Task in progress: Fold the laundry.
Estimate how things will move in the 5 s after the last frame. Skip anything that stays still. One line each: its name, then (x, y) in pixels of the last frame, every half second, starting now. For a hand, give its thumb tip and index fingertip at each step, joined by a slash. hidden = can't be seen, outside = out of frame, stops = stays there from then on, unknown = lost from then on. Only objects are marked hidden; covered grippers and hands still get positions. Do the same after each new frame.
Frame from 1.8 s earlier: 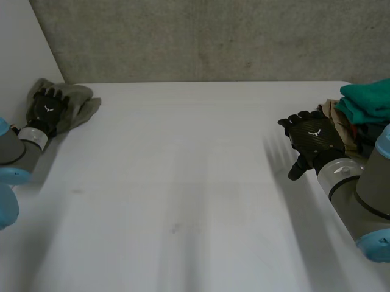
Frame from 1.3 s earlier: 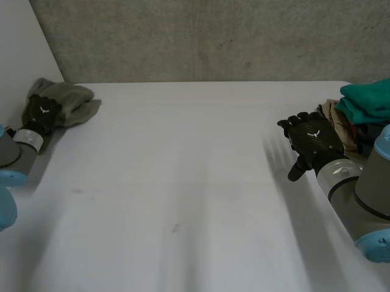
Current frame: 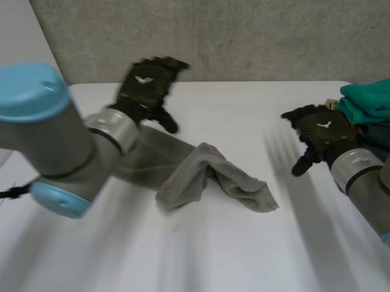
grey towel: (182, 167) (180, 152) (178, 137) (195, 147) (201, 148) (197, 150) (187, 191) (192, 196) stops
left robot hand: (174, 130)/(186, 66) (129, 149)/(137, 89) (84, 168)/(88, 113) (122, 183)/(129, 142) (86, 153)/(88, 108) (92, 128)/(91, 104) (104, 153)/(109, 123) (105, 184)/(118, 138) (109, 216)/(121, 177) (112, 202)/(119, 177) (110, 206)/(120, 183)
right robot hand: (296, 173)/(283, 116) (246, 138)/(231, 95) (196, 102)/(180, 75) (208, 64)/(199, 44) (240, 78)/(231, 57) (293, 88)/(287, 64) (295, 152)/(281, 120) (286, 165)/(267, 115) (277, 186)/(257, 138) (287, 187)/(269, 136) (291, 187)/(273, 137)

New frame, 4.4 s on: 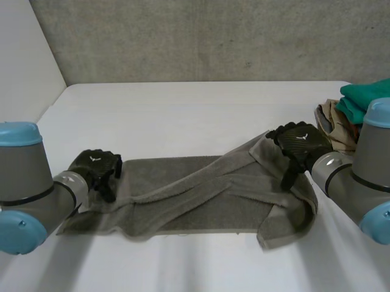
grey towel: (192, 196) (192, 196) (192, 196) (187, 188) (187, 189) (188, 180) (190, 168) (188, 157) (189, 159) (202, 141) (191, 67)
left robot hand: (112, 200)/(118, 176) (110, 207)/(120, 182) (110, 201)/(116, 187) (108, 137)/(108, 129) (104, 139)/(105, 132) (100, 146)/(100, 139) (95, 150)/(96, 143) (90, 143)/(91, 136) (87, 146)/(89, 139) (88, 192)/(91, 186) outside
right robot hand: (285, 187)/(267, 136) (291, 186)/(273, 136) (291, 190)/(272, 139) (285, 162)/(260, 114) (257, 145)/(247, 129) (262, 154)/(254, 133) (273, 168)/(264, 133) (276, 183)/(267, 141) (289, 187)/(275, 160) (330, 137)/(311, 123) (313, 42)/(307, 32)

